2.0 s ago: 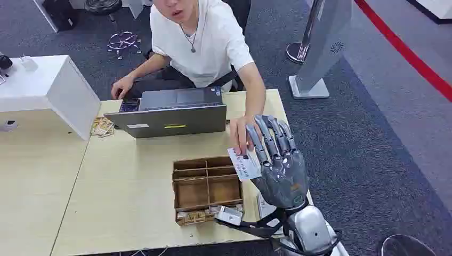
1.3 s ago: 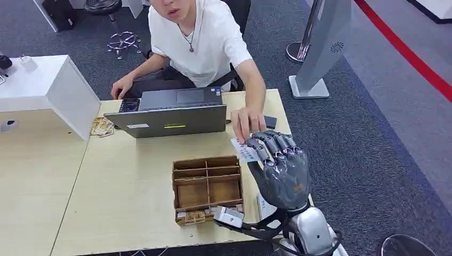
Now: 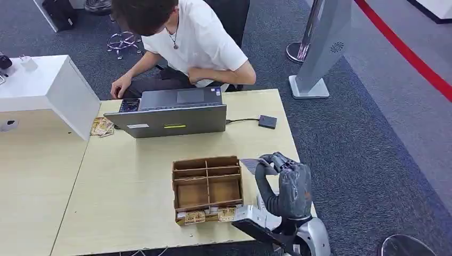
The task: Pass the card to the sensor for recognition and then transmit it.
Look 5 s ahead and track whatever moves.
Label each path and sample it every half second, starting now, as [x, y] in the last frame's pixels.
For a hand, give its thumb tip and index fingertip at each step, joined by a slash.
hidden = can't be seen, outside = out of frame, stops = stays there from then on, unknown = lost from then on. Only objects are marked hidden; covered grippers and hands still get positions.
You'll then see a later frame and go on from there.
white ID card: [258, 166] [270, 188] [275, 194] [275, 198] [275, 201] [275, 204] [277, 204] [281, 201] [284, 199] [288, 197] [308, 180]
grey robot hand: [261, 165]/[261, 158] [274, 186]/[274, 180] [280, 192]/[280, 186] [282, 196]/[282, 190] [281, 199]/[281, 193] [281, 201]/[281, 195] [284, 202]/[282, 195] [288, 200]/[285, 193] [290, 196]/[289, 190] [293, 193]/[294, 187] [305, 180]/[307, 173]
human hand on the left: [119, 97]/[114, 98] [119, 96]/[113, 98] [117, 95]/[113, 97] [118, 98]/[111, 102] [118, 99]/[111, 104] [118, 100]/[112, 106] [119, 102]/[113, 107] [121, 102]/[115, 106] [124, 102]/[116, 106] [127, 102]/[117, 105] [123, 100]/[116, 104]
human hand on the right: [191, 71]/[191, 83] [198, 78]/[196, 86] [202, 78]/[201, 86] [202, 77]/[201, 86] [202, 77]/[201, 86] [202, 77]/[201, 86] [202, 78]/[200, 86] [202, 78]/[200, 86] [203, 77]/[201, 86] [203, 77]/[202, 86] [198, 68]/[200, 78]

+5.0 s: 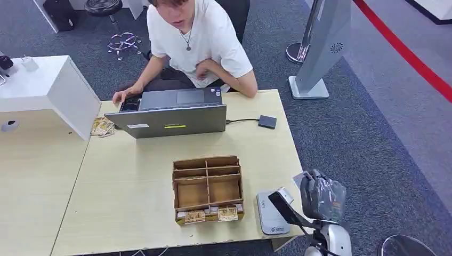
white ID card: [308, 180] [308, 160] [284, 143] [256, 139] hidden [177, 61] [181, 66] [188, 73] [194, 81] stops
grey robot hand: [305, 180]/[307, 173] [306, 161]/[308, 156] [282, 145]/[285, 138] [250, 144]/[252, 134] [235, 157]/[238, 133] [223, 179]/[226, 138] [218, 190]/[219, 143] [219, 192]/[215, 147] [220, 194]/[210, 152] [222, 192]/[213, 155] [224, 189]/[216, 158]
human hand on the left: [123, 100]/[116, 104] [115, 97]/[109, 99] [120, 97]/[115, 98] [121, 96]/[115, 98] [120, 96]/[115, 98] [122, 96]/[116, 97] [124, 96]/[118, 96] [125, 96]/[119, 96] [127, 95]/[121, 95] [136, 93]/[128, 96] [145, 91]/[136, 97]
human hand on the right: [198, 68]/[200, 78] [201, 47]/[206, 39] [260, 114]/[268, 124] [230, 135]/[240, 152] [219, 131]/[233, 141] [192, 76]/[188, 87] [184, 60]/[175, 70] [188, 69]/[184, 78] [192, 78]/[193, 86] stops

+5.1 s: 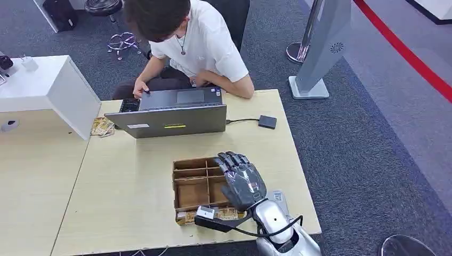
white ID card: [196, 82] [196, 82] [196, 82] [196, 83] [196, 84] [195, 83] [206, 62] [214, 57] [217, 73] [220, 89] hidden
yellow ticket card: hidden hidden hidden hidden [225, 174] [223, 167] [219, 162] [219, 150] [222, 130] [225, 111] hidden
grey robot hand: [224, 189]/[216, 159] [227, 186]/[222, 161] [230, 183]/[228, 164] [231, 180]/[229, 165] [232, 178]/[229, 167] [231, 171]/[228, 161] [229, 167]/[227, 158] [227, 165]/[227, 148] [225, 163]/[229, 132] [224, 160]/[231, 116] [231, 171]/[249, 118]
human hand on the left: [147, 91]/[138, 97] [136, 89]/[129, 95] [126, 87]/[120, 94] [120, 89]/[115, 95] [115, 92]/[112, 98] [119, 96]/[112, 99] [123, 98]/[114, 99] stops
human hand on the right: [194, 78]/[195, 86] [194, 78]/[195, 86] [194, 78]/[194, 86] [193, 78]/[195, 86] [193, 79]/[195, 87] [192, 78]/[195, 87] [205, 57]/[199, 69] [214, 56]/[203, 68] [216, 76]/[204, 86] [218, 96]/[205, 104] [209, 90]/[202, 98]

